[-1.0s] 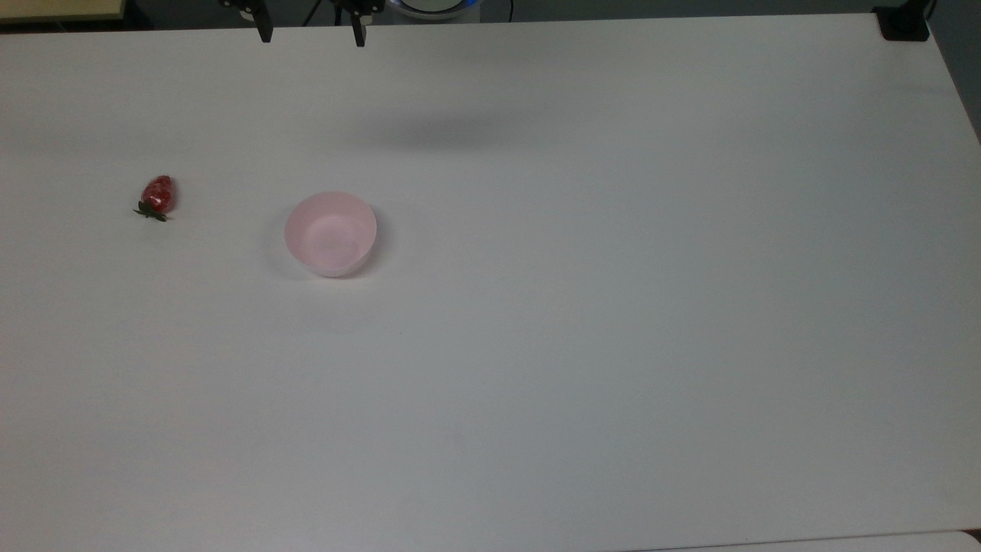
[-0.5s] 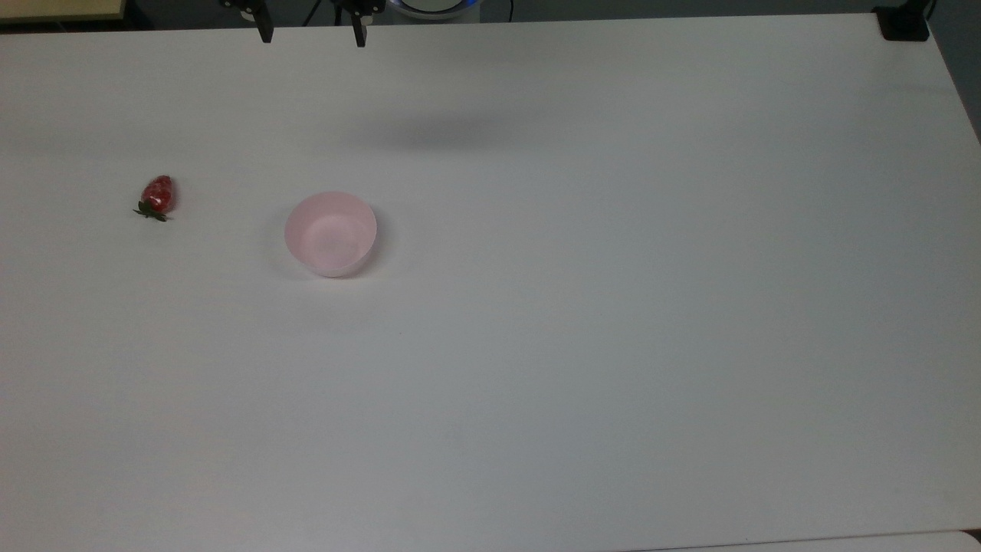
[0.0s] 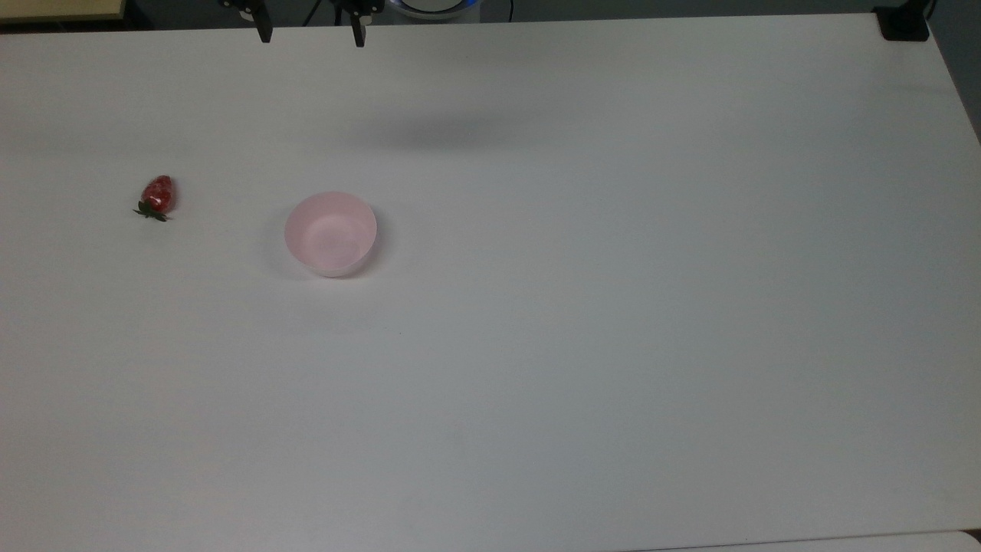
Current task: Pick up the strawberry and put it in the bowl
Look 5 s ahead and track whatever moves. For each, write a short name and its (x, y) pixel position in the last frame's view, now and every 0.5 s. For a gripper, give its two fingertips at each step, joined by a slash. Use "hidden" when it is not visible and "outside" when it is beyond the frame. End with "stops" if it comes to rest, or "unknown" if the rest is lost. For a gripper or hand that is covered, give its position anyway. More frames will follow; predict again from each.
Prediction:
red strawberry: (156, 198) (156, 198) (156, 198) (156, 198) (156, 198) (168, 208) (257, 228) (310, 237) (336, 239) stops
gripper: (273, 37)/(358, 41) (221, 42)/(305, 37) (131, 87)/(208, 94) (98, 151)/(167, 159) (135, 196)/(181, 202) (148, 207)/(176, 210) (244, 228)/(274, 230) (296, 232)/(327, 234) (294, 219)/(353, 223) (265, 63)/(344, 71) (276, 25)/(356, 40)

